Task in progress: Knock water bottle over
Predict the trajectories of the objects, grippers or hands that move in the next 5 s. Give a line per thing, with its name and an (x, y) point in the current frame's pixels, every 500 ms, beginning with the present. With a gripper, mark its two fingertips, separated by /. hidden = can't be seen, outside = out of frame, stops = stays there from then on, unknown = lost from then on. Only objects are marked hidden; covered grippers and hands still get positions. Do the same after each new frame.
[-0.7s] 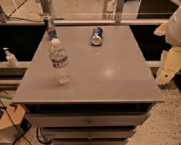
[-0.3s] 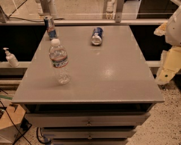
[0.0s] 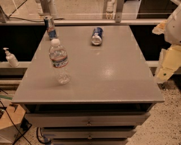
robot gripper: (158, 81)/(153, 31) (141, 76)/(134, 28) (132, 76)/(125, 27) (126, 76)/(121, 28) (110, 75)/(106, 27) (89, 74)/(88, 28) (77, 75)/(76, 33) (69, 78)/(67, 39) (62, 80)/(60, 42) (56, 75)/(57, 46) (55, 67)/(59, 50)

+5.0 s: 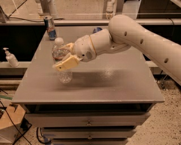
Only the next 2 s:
clear plastic water bottle: (62, 61) (73, 55) (78, 54) (80, 56) (83, 59)
robot gripper: (55, 67)/(59, 50) (67, 62)/(69, 45) (73, 62)/(72, 45) (76, 64)/(74, 49) (81, 69)/(81, 54)

